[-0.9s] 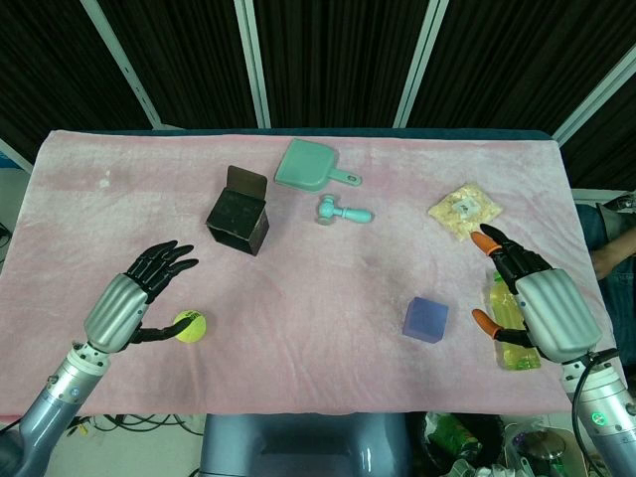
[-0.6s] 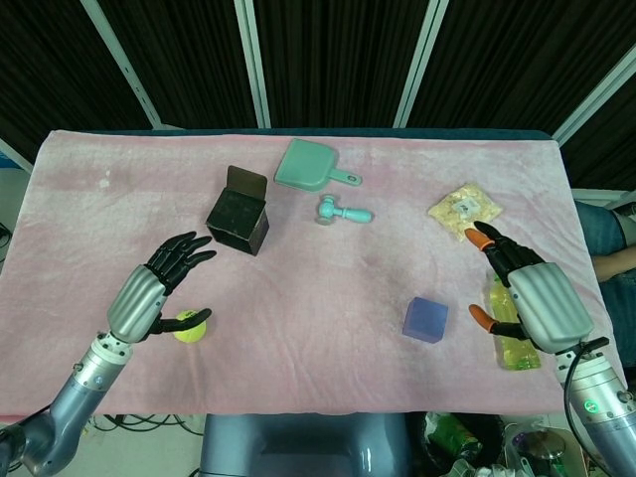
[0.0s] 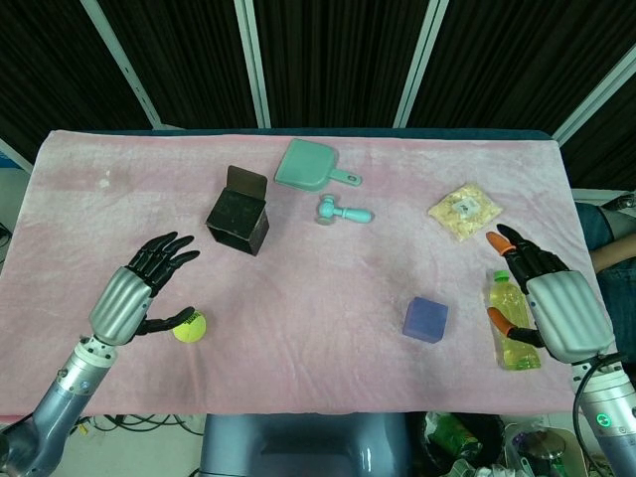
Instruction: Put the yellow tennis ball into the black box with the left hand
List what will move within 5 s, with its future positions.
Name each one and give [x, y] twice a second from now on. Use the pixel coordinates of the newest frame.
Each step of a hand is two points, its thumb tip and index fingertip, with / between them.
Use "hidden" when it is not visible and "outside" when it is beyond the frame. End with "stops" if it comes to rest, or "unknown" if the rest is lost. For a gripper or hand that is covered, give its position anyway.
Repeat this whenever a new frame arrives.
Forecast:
yellow tennis ball: [189, 326] [189, 326] [189, 326] [189, 326] [189, 325] [192, 318] [205, 285] [218, 257] [227, 242] [232, 235] hidden
left robot hand: [193, 309]/[199, 252] [119, 333]/[127, 280] [108, 348]/[119, 360] [154, 364]/[146, 375] [179, 355]/[169, 368] [191, 342]/[181, 354] [210, 306]/[200, 317] [226, 281]/[216, 291] [238, 265]/[227, 275] [244, 253]/[233, 263] [246, 252]/[235, 261]
right robot hand: [489, 309]/[487, 234] [539, 363]/[543, 292] [540, 394]/[533, 334] [540, 388]/[535, 332] [539, 386]/[535, 330] [540, 386]/[536, 329] [541, 385]/[538, 328] stops

